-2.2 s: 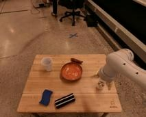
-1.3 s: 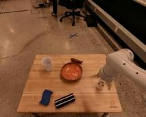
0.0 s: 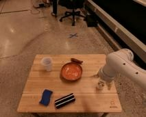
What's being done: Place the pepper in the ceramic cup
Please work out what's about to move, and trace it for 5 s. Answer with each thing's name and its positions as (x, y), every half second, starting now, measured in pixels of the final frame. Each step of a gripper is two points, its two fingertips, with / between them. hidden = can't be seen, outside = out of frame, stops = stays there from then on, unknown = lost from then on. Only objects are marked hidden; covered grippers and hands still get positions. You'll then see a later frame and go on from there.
robot's right gripper: (106, 87)/(90, 77) (100, 83)/(83, 75) (88, 73)/(73, 68) (85, 65)/(71, 61) (86, 60)/(74, 56) (85, 57)/(73, 54) (83, 59)/(71, 56) (83, 59)/(72, 56) (83, 60)/(71, 58) (82, 59)/(70, 58) (80, 59)/(69, 60)

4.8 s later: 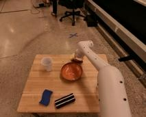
dark red pepper: (77, 61) (76, 62) (75, 62) (75, 61) (73, 56) (66, 52) (62, 54) (60, 54) (55, 53) (50, 54) (46, 55)
robot's right gripper: (80, 59)/(69, 59) (78, 60)/(69, 60) (74, 60)/(71, 61) (72, 59)/(72, 59) (69, 52)/(69, 52) (61, 48)/(60, 48) (58, 49)/(57, 49) (57, 49)/(57, 49) (51, 48)/(50, 48) (44, 49)/(44, 49) (41, 50)/(39, 51)

